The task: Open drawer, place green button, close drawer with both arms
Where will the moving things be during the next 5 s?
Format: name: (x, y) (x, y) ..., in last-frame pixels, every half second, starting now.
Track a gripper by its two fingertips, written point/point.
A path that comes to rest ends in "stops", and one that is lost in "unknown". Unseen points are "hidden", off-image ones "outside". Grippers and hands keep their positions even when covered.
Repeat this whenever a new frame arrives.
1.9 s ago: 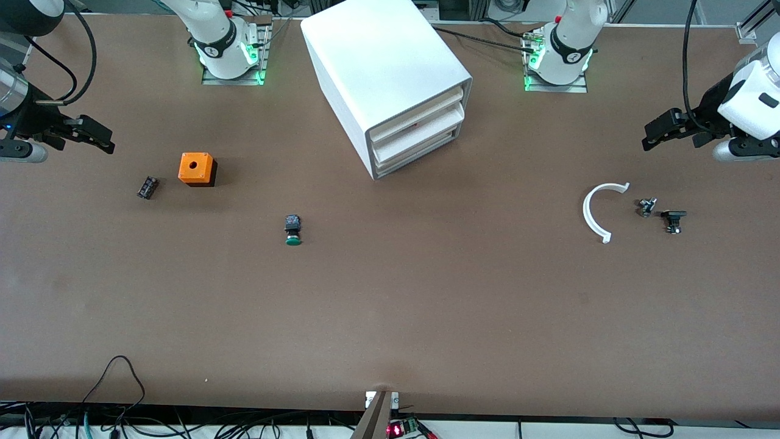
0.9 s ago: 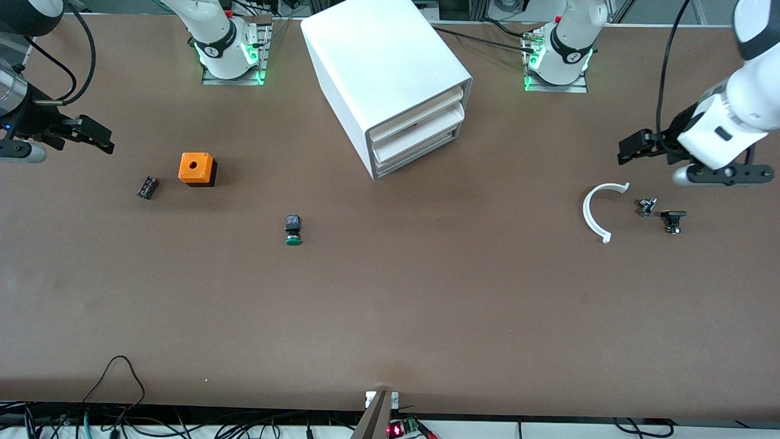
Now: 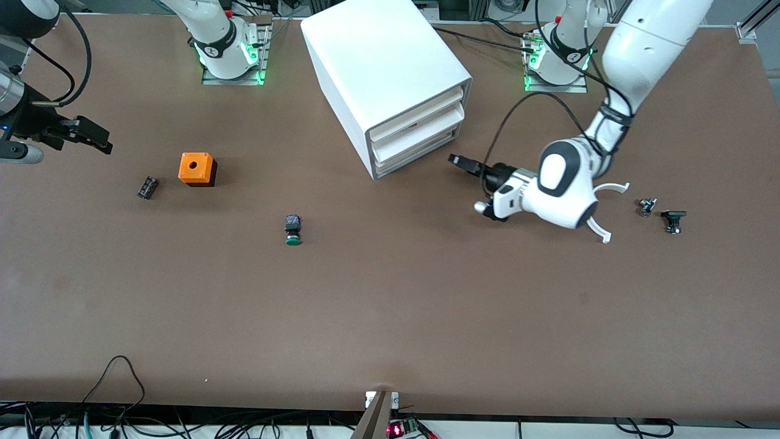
green push button: (292, 229) (292, 229) (292, 229) (292, 229) (292, 229) (292, 229) (292, 229) (305, 228) (337, 227) (386, 211) (429, 184)
white drawer: (402, 121) (407, 127) (411, 134) (420, 148) (430, 163) stops
robot's left gripper: (450, 159)/(468, 167) (425, 140)/(440, 150) (425, 133)/(430, 136) (451, 168)/(455, 170) (478, 201)/(492, 207) (602, 189)/(633, 207) (655, 149)/(708, 157) (656, 156)/(709, 161) (664, 159)/(715, 163) stops
robot's right gripper: (63, 146)/(108, 150) (106, 172)/(149, 171) (198, 209)/(238, 201) (246, 223)/(280, 216) (270, 231)/(302, 227) (279, 229)/(310, 225) (290, 231)/(304, 228) (292, 237)/(307, 234) (315, 233)/(332, 227) (375, 215)/(389, 204) (422, 195)/(428, 181)

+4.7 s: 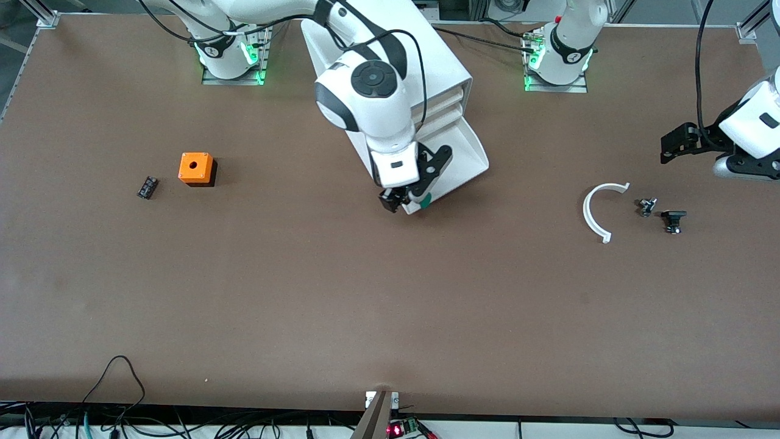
green push button: (417, 198) (441, 171) (438, 173) (436, 175) (433, 178) (433, 178) (433, 178) hidden hidden hidden hidden
white drawer: (430, 163) (430, 163) (430, 163) (430, 163) (430, 163) (430, 163) (430, 163) (421, 150) (408, 129) (400, 118) (400, 118)
robot's left gripper: (664, 159)/(715, 164) (659, 161)/(709, 166) (654, 165)/(703, 171) (654, 165)/(703, 171) (638, 175)/(684, 182) (618, 195)/(661, 202) (524, 235)/(559, 234) (463, 219)/(493, 214) (427, 171)/(456, 167) (415, 150)/(445, 145) (477, 206)/(507, 197)
robot's right gripper: (403, 206)/(413, 193) (430, 185)/(433, 170) (429, 187)/(429, 172) (429, 188)/(428, 174) (430, 189)/(427, 172) (432, 187)/(430, 157) (407, 203)/(417, 170) (267, 240)/(306, 214) (198, 235)/(243, 232) (115, 225)/(161, 234) (38, 192)/(85, 205)

